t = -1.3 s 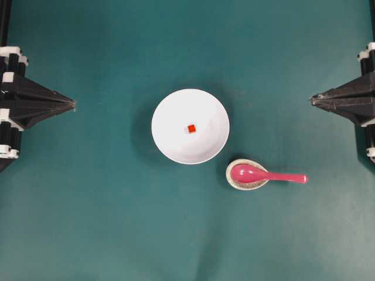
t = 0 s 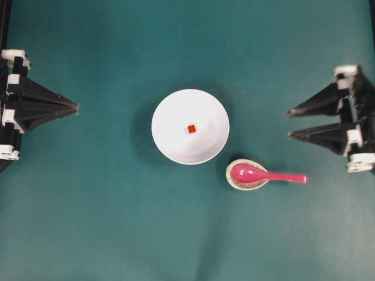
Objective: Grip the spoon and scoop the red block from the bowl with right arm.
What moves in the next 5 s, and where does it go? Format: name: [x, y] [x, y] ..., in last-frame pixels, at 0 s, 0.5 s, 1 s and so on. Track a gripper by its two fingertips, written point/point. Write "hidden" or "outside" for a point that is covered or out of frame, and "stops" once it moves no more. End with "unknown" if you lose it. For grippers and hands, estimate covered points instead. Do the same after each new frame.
pink spoon: [265, 175] [265, 175] [265, 175] [262, 175] [261, 175] [262, 174] [261, 173] [261, 170] [256, 165] [235, 138] [226, 100]
robot's right gripper: [298, 142]/[292, 104] [289, 168]/[286, 138] [292, 192]/[290, 162] [293, 188]/[292, 158] [289, 189]/[288, 158] [289, 188]/[288, 157] [289, 184]/[288, 160] [288, 183]/[287, 162] [286, 180]/[285, 158] [268, 149]/[266, 125] [255, 93]/[259, 77]

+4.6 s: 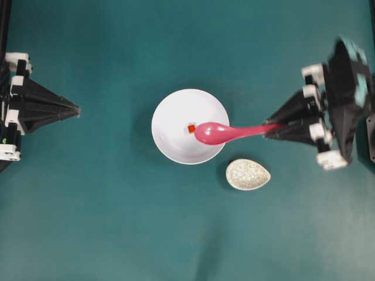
pink spoon: [234, 132] [224, 92] [213, 123] [213, 125] [201, 128] [186, 129] [186, 128] [197, 125] [206, 116] [207, 108] [205, 104]
small red block: [192, 129] [192, 129] [192, 129] [192, 129] [180, 131] [165, 131] [168, 129] [181, 124] [190, 115] [189, 107] [187, 103]
robot's right gripper: [268, 140]/[266, 116] [252, 97]/[258, 83] [237, 126]/[241, 107] [235, 131]/[238, 111] [217, 133]/[220, 113] [203, 136]/[206, 116] [207, 135]/[210, 115] [219, 138]/[222, 118] [238, 129]/[241, 109] [237, 119]/[239, 95] [237, 119]/[239, 95]

